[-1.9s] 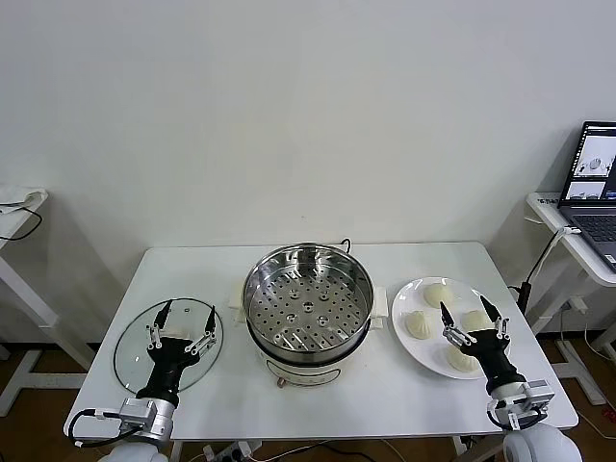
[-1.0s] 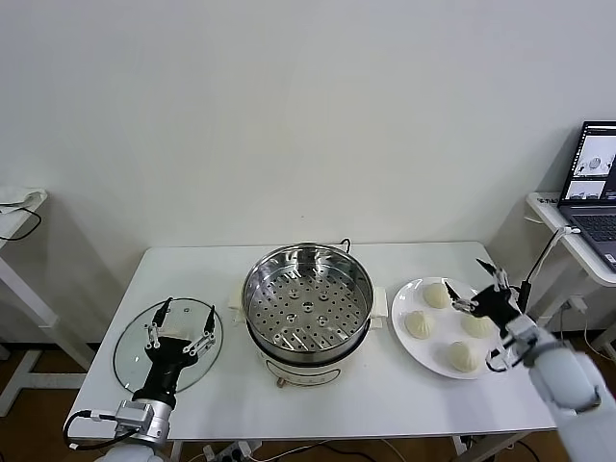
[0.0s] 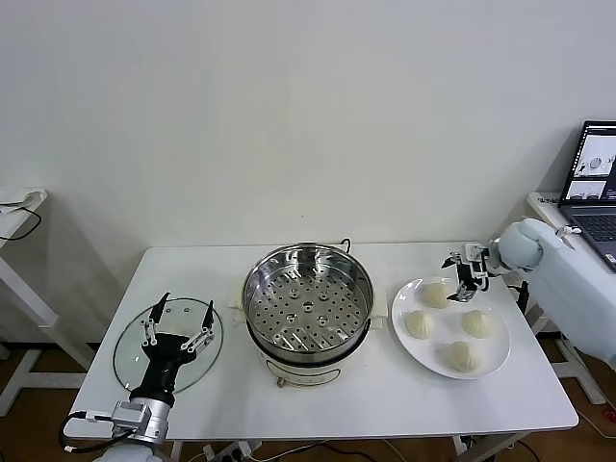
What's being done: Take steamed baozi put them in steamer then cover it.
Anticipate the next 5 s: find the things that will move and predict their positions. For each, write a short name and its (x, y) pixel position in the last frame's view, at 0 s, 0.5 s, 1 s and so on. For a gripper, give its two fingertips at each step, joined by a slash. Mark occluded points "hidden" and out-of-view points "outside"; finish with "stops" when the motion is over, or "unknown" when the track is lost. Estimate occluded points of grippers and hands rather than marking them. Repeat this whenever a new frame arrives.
white baozi: (438, 295) (438, 295) (438, 295) (437, 295) (439, 286) (435, 266) (386, 262) (337, 259) (325, 267) (313, 275) (312, 278)
robot's left gripper: (170, 291)/(215, 297) (171, 290)/(217, 297) (170, 291)/(217, 298) (171, 291)/(217, 298) (173, 291)/(219, 298) (171, 292)/(218, 299) (164, 293)/(212, 301) (158, 295)/(206, 304) stops
robot's right gripper: (444, 263)/(448, 295) (441, 272)/(446, 302) (440, 276)/(445, 305) (437, 278)/(442, 303) (443, 265)/(450, 291) (414, 240)/(434, 266) (355, 248)/(388, 263) (315, 261)/(348, 267) (301, 272)/(332, 278) stops

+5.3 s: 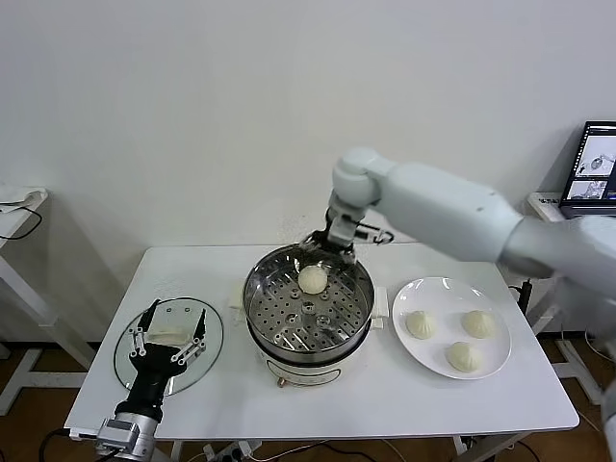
white baozi: (420, 324) (420, 324) (420, 324) (420, 324) (420, 324) (420, 324) (420, 324) (422, 323) (432, 304) (432, 287) (370, 289)
robot's left gripper: (160, 298)/(207, 306) (168, 298)/(215, 308) (174, 300)/(221, 310) (176, 300)/(223, 311) (176, 301)/(222, 311) (176, 301)/(223, 312) (175, 301)/(222, 311) (175, 300)/(222, 310) (175, 299)/(222, 309) (172, 296)/(220, 306) (162, 293)/(211, 303)
robot's right gripper: (315, 253)/(350, 268) (396, 251)/(423, 283) (432, 281)/(447, 316) (431, 297)/(441, 330) (423, 299)/(429, 331) (420, 302)/(425, 333) (420, 307)/(424, 334) (426, 305)/(431, 332) (445, 286)/(451, 314) (421, 263)/(427, 295) (348, 259)/(356, 291)

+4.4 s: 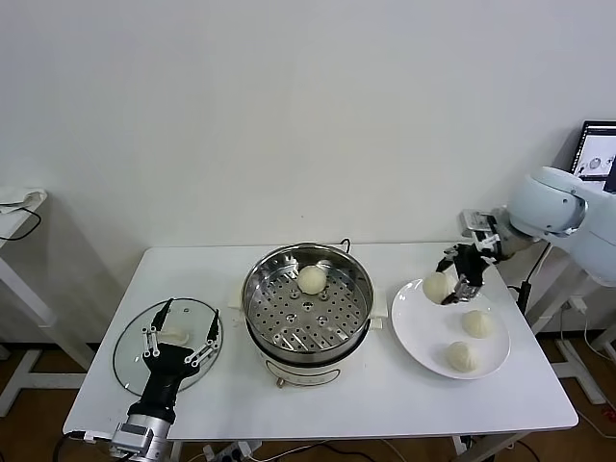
white baozi: (440, 287) (378, 289) (317, 290) (285, 299) (276, 304) stops
robot's left gripper: (173, 296)/(220, 307) (163, 293)/(212, 304) (151, 289)/(202, 300) (151, 290)/(202, 300) (152, 290)/(203, 301) (157, 292)/(207, 302) (163, 296)/(213, 307) (166, 295)/(216, 306) stops
robot's right gripper: (429, 266)/(435, 298) (357, 257)/(364, 290) (305, 278)/(313, 308) (280, 289)/(285, 318) (273, 287)/(277, 320) (324, 264)/(332, 299) (421, 287)/(435, 323) (459, 317)/(474, 353) (464, 332)/(479, 368) (462, 334)/(476, 369) (461, 338)/(472, 367)

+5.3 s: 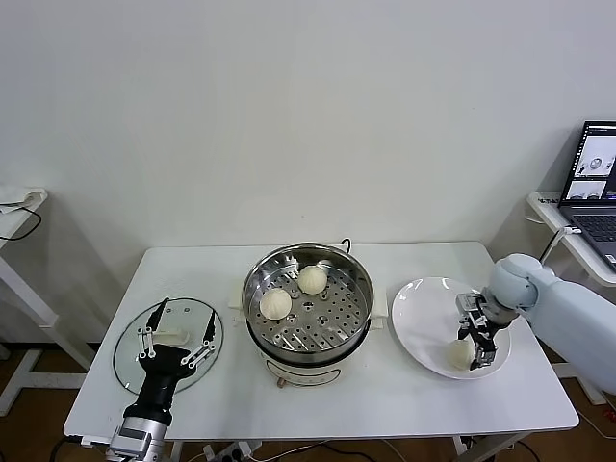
white baozi: (462, 354) (467, 324) (417, 308) (367, 291) (323, 286) (311, 317) (304, 330) stops
robot's left gripper: (168, 296)/(217, 307) (169, 295)/(218, 307) (165, 295)/(214, 306) (159, 293)/(209, 305) (153, 292)/(204, 303) (152, 292)/(203, 303) (152, 293)/(202, 304) (155, 294)/(205, 305) (161, 295)/(211, 306) (168, 297)/(218, 310) (169, 297)/(218, 310)
robot's right gripper: (462, 336)/(473, 365) (460, 300)/(473, 329) (409, 239)/(435, 263) (338, 242)/(370, 253) (305, 289)/(339, 292) (293, 321)/(328, 323) (286, 333)/(321, 335) (294, 306)/(334, 314) (395, 261)/(424, 290) (460, 283)/(478, 317) (477, 294)/(489, 327)

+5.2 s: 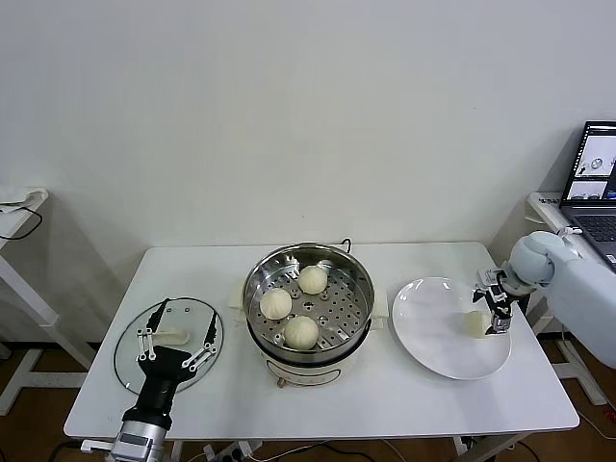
white baozi: (477, 323) (477, 323) (477, 323) (477, 323) (473, 301) (432, 284) (369, 280) (342, 290) (343, 303) (343, 309) (344, 309)
robot's left gripper: (168, 297)/(218, 309) (169, 297)/(218, 309) (170, 298)/(219, 310) (170, 297)/(219, 309) (171, 295)/(221, 307) (169, 292)/(219, 305) (161, 289)/(212, 301) (156, 288)/(207, 300) (156, 290)/(207, 301) stops
robot's right gripper: (477, 297)/(488, 330) (476, 301)/(486, 333) (478, 306)/(487, 334) (479, 304)/(488, 331) (478, 281)/(485, 310) (427, 266)/(434, 298) (361, 265)/(369, 298) (341, 279)/(349, 309) (342, 291)/(349, 321) (340, 285)/(348, 320) (351, 251)/(355, 288)

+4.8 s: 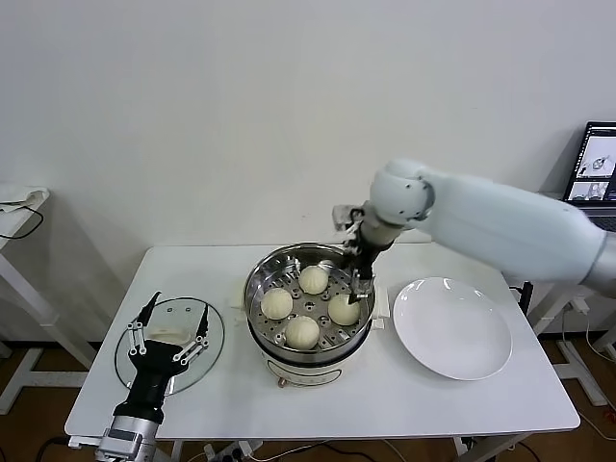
robot's left gripper: (159, 290)/(210, 302) (162, 291)/(211, 302) (164, 290)/(211, 300) (163, 294)/(209, 304) (153, 308)/(197, 321) (149, 325)/(175, 345) (153, 324)/(169, 346) (158, 309)/(171, 330) (165, 299)/(176, 320) (172, 303)/(176, 313) (165, 299)/(166, 302)
robot's right gripper: (344, 267)/(350, 303) (368, 217)/(363, 254) (426, 169)/(397, 196) (479, 210)/(439, 220) (504, 263)/(462, 261) (508, 277)/(466, 272) (506, 284)/(465, 277) (506, 286)/(465, 279) (503, 287)/(462, 281) stops

